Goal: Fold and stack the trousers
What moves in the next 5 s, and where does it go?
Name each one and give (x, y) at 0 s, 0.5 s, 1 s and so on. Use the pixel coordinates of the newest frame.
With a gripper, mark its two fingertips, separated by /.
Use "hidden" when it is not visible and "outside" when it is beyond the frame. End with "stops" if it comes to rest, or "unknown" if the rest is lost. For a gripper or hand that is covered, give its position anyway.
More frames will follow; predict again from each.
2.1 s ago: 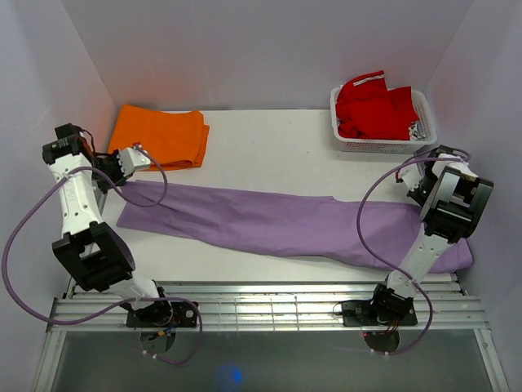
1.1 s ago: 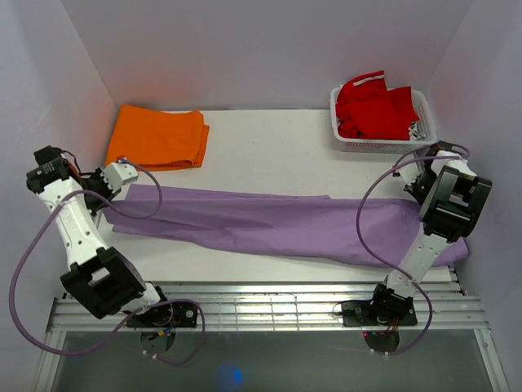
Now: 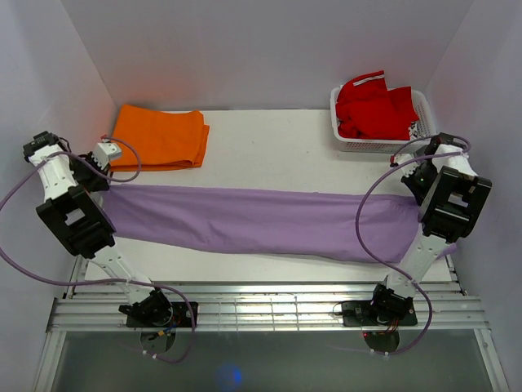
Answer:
purple trousers: (277, 223) (282, 214) (282, 212) (279, 212) (278, 212) (277, 212) (277, 212) (277, 212) (276, 211) (270, 204) (273, 208)
robot's left gripper: (107, 188)/(107, 188) (128, 184)/(128, 184) (116, 170)/(135, 180) (119, 173)/(139, 172) (107, 201)/(129, 194) (118, 197)/(130, 194) (127, 196)/(127, 196) (118, 177)/(138, 174) (219, 170)/(231, 186) (258, 211)/(258, 236) (302, 227)/(300, 240)
robot's right gripper: (421, 205)/(421, 205) (419, 202)/(419, 202) (412, 198)/(427, 188) (406, 186)/(417, 180) (391, 213)/(400, 207) (393, 213)/(402, 208) (379, 200)/(385, 195) (376, 211)/(383, 200) (360, 245)/(358, 234) (337, 220)/(337, 219) (331, 238)/(331, 238)

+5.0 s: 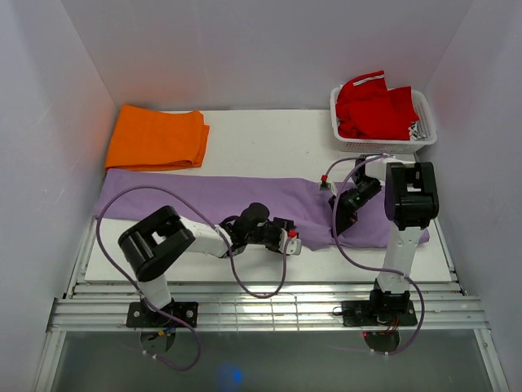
purple trousers: (273, 208) (272, 210) (272, 212) (273, 216) (273, 217) (280, 218) (304, 221) (305, 221) (306, 221) (289, 220) (282, 214)
robot's left gripper: (296, 227)/(294, 243) (312, 235)/(308, 253) (321, 241)/(320, 246) (315, 259)/(313, 266) (289, 225)/(293, 247) (155, 173)/(176, 168) (108, 204)/(127, 194) (119, 203)/(136, 195) (143, 195)/(145, 194) (115, 171)/(115, 171) (182, 162)/(182, 162)
robot's right gripper: (332, 236)/(332, 236) (328, 239)/(328, 239) (328, 244)/(329, 245) (332, 226)/(336, 226) (337, 208)/(346, 203) (367, 225)/(376, 221) (402, 233)/(413, 228) (404, 233)/(415, 228) (403, 231)/(413, 225) (359, 224)/(367, 217) (366, 197)/(380, 190)

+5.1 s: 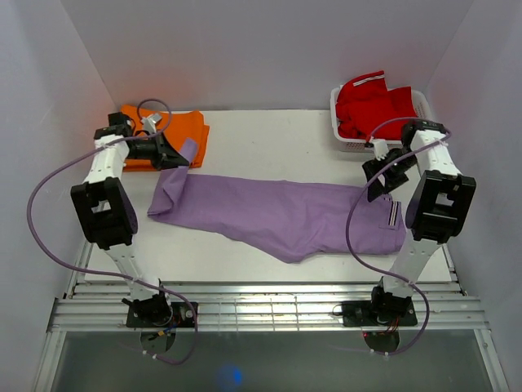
purple trousers: (281, 212) (283, 213) (286, 214) (288, 214) (288, 214) (288, 214) (288, 214) (263, 207) (276, 210) (283, 210) (286, 213)
robot's left gripper: (188, 163)/(188, 163) (229, 170)/(229, 170) (255, 183)/(256, 182) (244, 177)/(257, 165) (158, 190)/(169, 180) (175, 207)/(183, 200) (187, 203)/(187, 203) (174, 167)/(174, 167) (261, 167)/(261, 167) (306, 187)/(306, 187) (323, 199)/(323, 199)
robot's right gripper: (369, 200)/(384, 193) (393, 218)/(412, 214) (391, 221)/(409, 217) (390, 221)/(408, 217) (391, 210)/(409, 208) (393, 223)/(410, 224) (386, 221)/(394, 222) (358, 218)/(359, 218) (344, 219)/(344, 219) (341, 216)/(341, 216) (338, 219)/(338, 219)

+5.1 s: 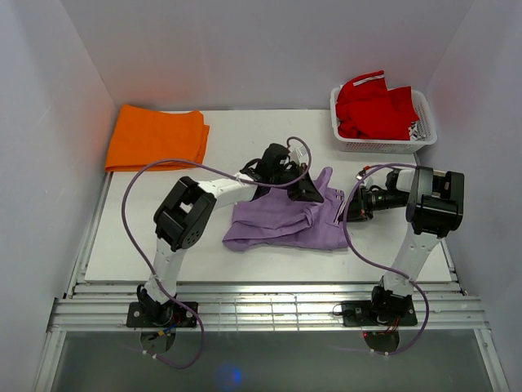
robot's left gripper: (324, 201)/(324, 201) (333, 208)/(333, 208) (333, 217)/(335, 216) (299, 197)/(312, 193) (256, 188)/(263, 184) (243, 219)/(250, 212) (207, 167)/(224, 165) (181, 198)/(197, 186) (195, 217)/(207, 201) (230, 215)/(242, 198) (249, 210)/(256, 194)
robot's right gripper: (338, 219)/(338, 219) (337, 219)/(338, 219) (337, 220)/(337, 220) (351, 204)/(360, 206) (325, 197)/(331, 193) (335, 234)/(339, 237) (323, 200)/(332, 190) (263, 237)/(264, 213) (258, 228)/(258, 228) (249, 213)/(250, 212) (244, 208)/(244, 207)

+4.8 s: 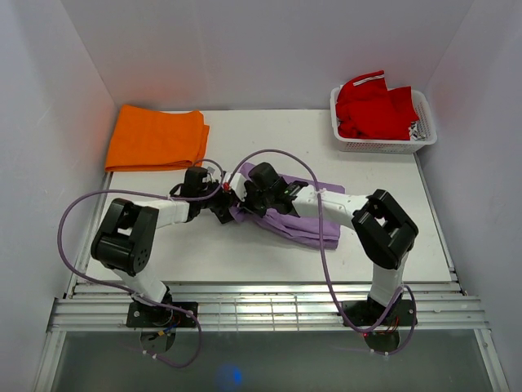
purple trousers: (288, 207) (288, 204) (284, 192) (240, 155) (211, 124) (197, 112) (187, 113) (176, 120) (167, 130) (162, 131) (158, 133)
robot's left gripper: (243, 213)/(254, 195) (252, 200)/(252, 200) (256, 170)/(257, 169) (215, 134)/(216, 134) (194, 103)/(195, 103) (183, 88)/(184, 88) (165, 93)/(166, 93) (138, 110)/(139, 110) (131, 138)/(132, 138) (121, 133)/(123, 132) (97, 134)/(121, 131)
robot's right gripper: (245, 210)/(245, 209) (242, 210)/(245, 204) (274, 196)/(287, 175) (289, 200)/(302, 180) (287, 197)/(299, 177) (286, 194)/(298, 174) stops

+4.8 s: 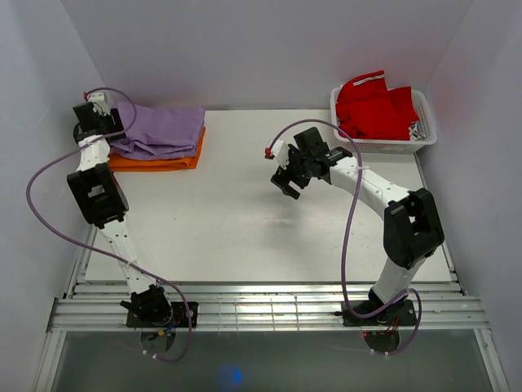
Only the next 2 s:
robot's left gripper: (104, 134)/(123, 131) (100, 125)/(124, 123) (141, 141)/(159, 139) (134, 156)/(155, 153) (128, 162)/(153, 161)
robot's right gripper: (284, 193)/(294, 172) (291, 193)/(302, 173) (300, 203)/(312, 183) (314, 209)/(329, 188) (348, 206)/(369, 192)

